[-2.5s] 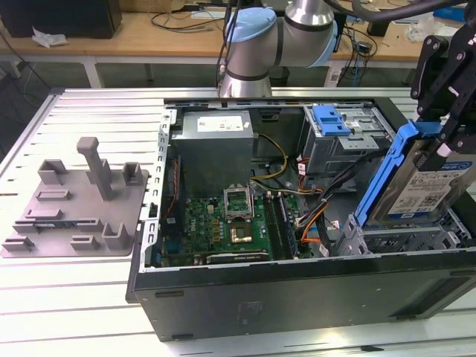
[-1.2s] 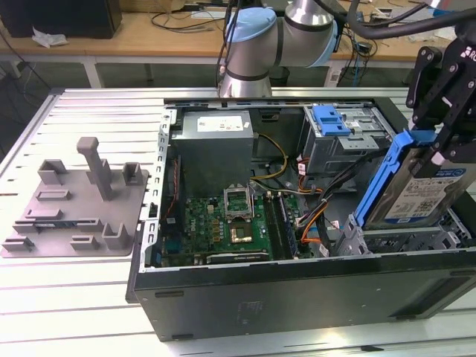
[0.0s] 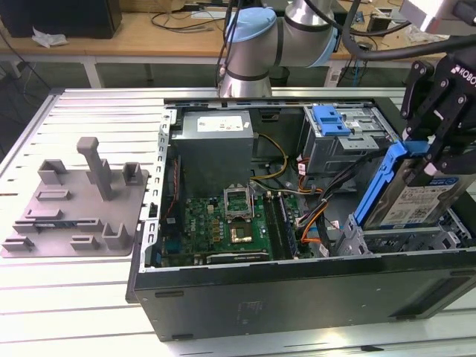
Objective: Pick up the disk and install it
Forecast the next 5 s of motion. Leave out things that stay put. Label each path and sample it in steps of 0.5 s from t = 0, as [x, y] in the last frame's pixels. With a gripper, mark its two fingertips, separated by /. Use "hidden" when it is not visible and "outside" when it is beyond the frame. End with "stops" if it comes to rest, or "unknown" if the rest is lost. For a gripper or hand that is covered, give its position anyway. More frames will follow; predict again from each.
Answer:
hard drive in blue caddy: [411, 192] [408, 196] [406, 200] [404, 202] [403, 204] [396, 215] [379, 242] stops
gripper: [402, 163]/[414, 182] [398, 170]/[410, 188] [396, 174]/[407, 192] [394, 177]/[404, 196] [393, 180]/[403, 198] [392, 180]/[403, 199] [389, 174]/[407, 204] [389, 173]/[407, 204] [389, 173]/[407, 204] [389, 173]/[407, 204] [384, 168]/[402, 195]

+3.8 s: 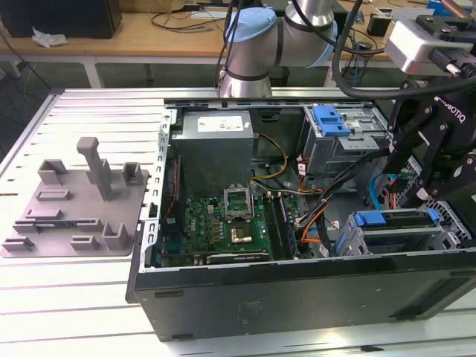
gripper: [389, 173]/[407, 204] [389, 173]/[407, 204] [387, 173]/[406, 202] [381, 163]/[399, 189] [378, 156]/[395, 181] [377, 153]/[388, 169] [383, 150]/[393, 165] [391, 148]/[402, 163] [411, 146]/[423, 160] [425, 146]/[437, 161] [424, 148]/[434, 162]

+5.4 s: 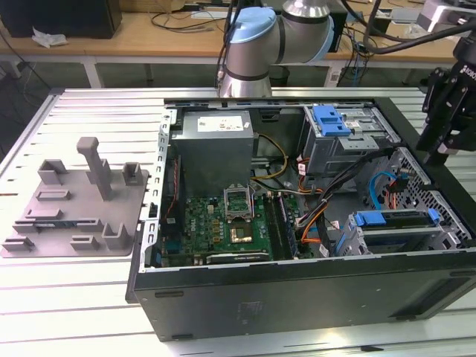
gripper: [424, 150]/[432, 164] [425, 154]/[433, 167] [427, 156]/[435, 169] [421, 155]/[429, 167] [415, 151]/[422, 162] [411, 154]/[418, 165] [407, 152]/[414, 162] [407, 154]/[414, 164] [406, 157]/[414, 166] [404, 158]/[412, 168] [405, 163]/[413, 173]

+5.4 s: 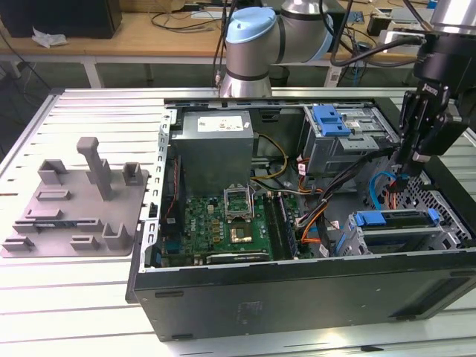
gripper: [404, 164]/[411, 174] [402, 166]/[409, 176] [403, 168]/[408, 176] [404, 171]/[405, 174] [404, 171]/[405, 174] [404, 172]/[405, 174] [403, 171]/[404, 173] [405, 171]/[407, 174] [408, 174]/[410, 176] [410, 177]/[412, 180] [411, 180]/[413, 183]

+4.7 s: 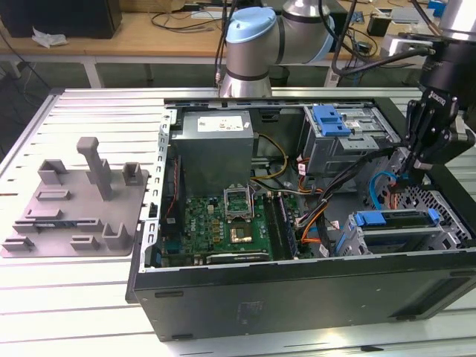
black power connector with colored wires: [399, 187] [400, 188] [401, 188] [402, 189] [402, 189] [403, 190] [404, 192] [406, 193] [407, 195] stops
gripper: [411, 179]/[412, 181] [411, 181]/[413, 184] [412, 183]/[413, 186] [411, 183]/[413, 186] [412, 185]/[414, 188] [412, 184]/[414, 188] [413, 188]/[415, 191] [414, 193]/[416, 197] [416, 198]/[419, 202] stops

